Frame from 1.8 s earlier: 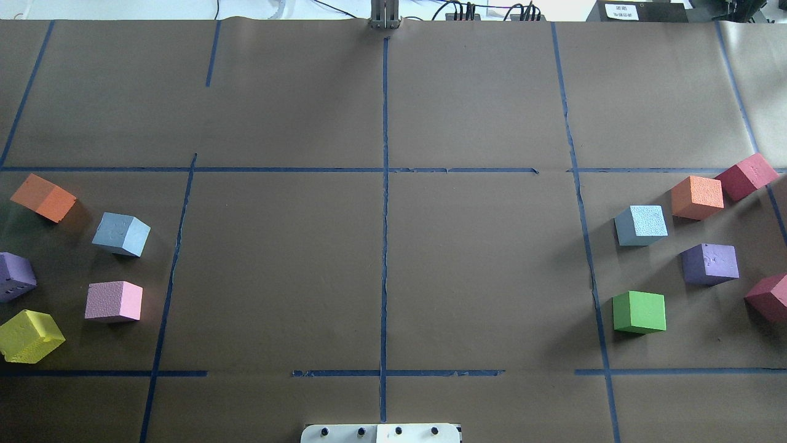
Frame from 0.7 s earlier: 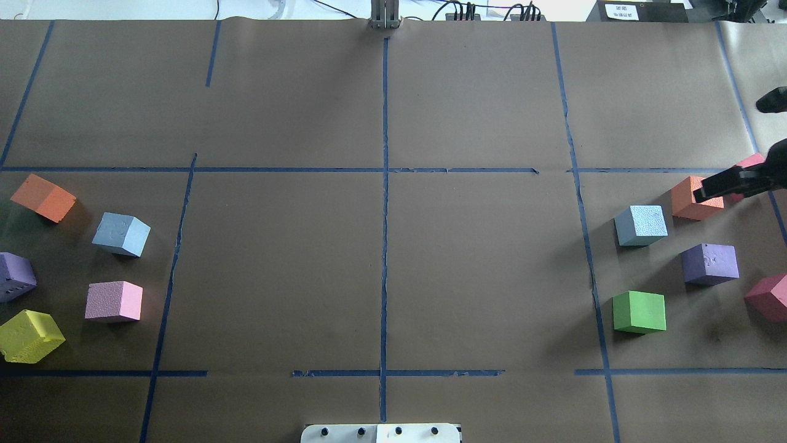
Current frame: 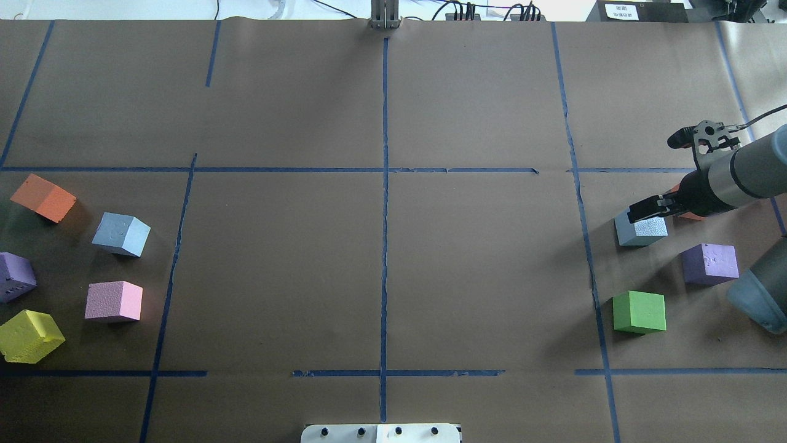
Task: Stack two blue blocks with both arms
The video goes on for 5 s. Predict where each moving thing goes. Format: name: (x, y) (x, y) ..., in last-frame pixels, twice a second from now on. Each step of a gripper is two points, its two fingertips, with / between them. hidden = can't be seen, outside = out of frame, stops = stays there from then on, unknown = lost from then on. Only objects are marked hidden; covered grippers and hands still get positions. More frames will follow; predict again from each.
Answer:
light blue block: (641, 225) (641, 225) (594, 213) (496, 204) (407, 214) (377, 227) stops
robot's left gripper: outside outside outside outside outside outside outside outside outside outside/(42, 200) (84, 210)/(126, 221)
robot's right gripper: (629, 224)/(670, 216) (625, 236)/(666, 228) (609, 226)/(634, 222) (481, 205)/(508, 204) (374, 220)/(402, 222) (361, 231)/(397, 233) (363, 200)/(410, 203) (500, 126)/(548, 126) (721, 167)/(763, 149) outside outside

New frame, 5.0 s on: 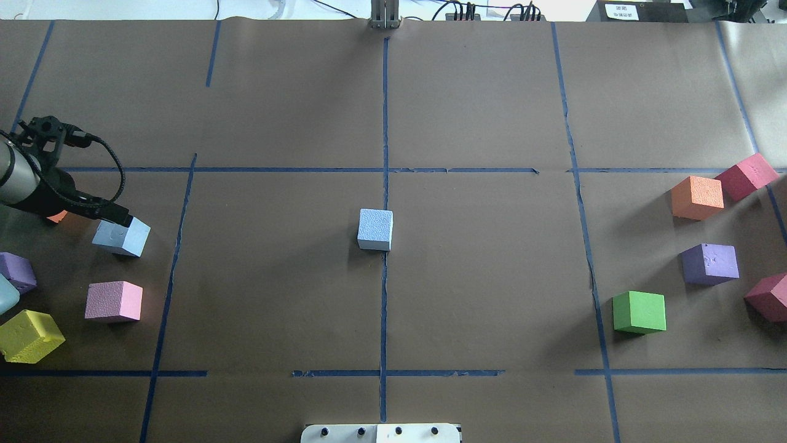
light blue block: (120, 234) (120, 234) (122, 235) (137, 230) (222, 218) (338, 217) (371, 223) stops
robot's left gripper: (85, 210)/(127, 221) (97, 220)/(140, 231) (103, 226)/(144, 236) (129, 225)/(153, 232) (231, 204)/(257, 208) (344, 215)/(371, 215) (358, 219)/(385, 221) (358, 219)/(385, 221) (359, 216)/(386, 217) (355, 212)/(391, 213) (344, 203)/(395, 203)

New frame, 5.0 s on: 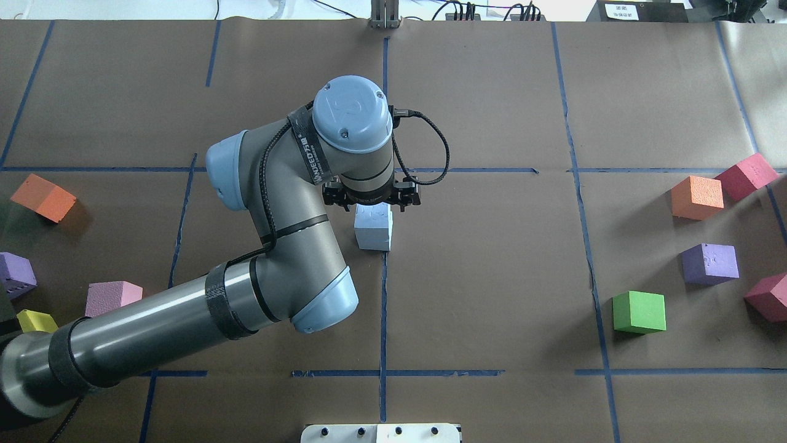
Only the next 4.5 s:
robot's left gripper: (343, 203)/(394, 203) (218, 199)/(270, 209) outside/(16, 185) outside outside outside stops

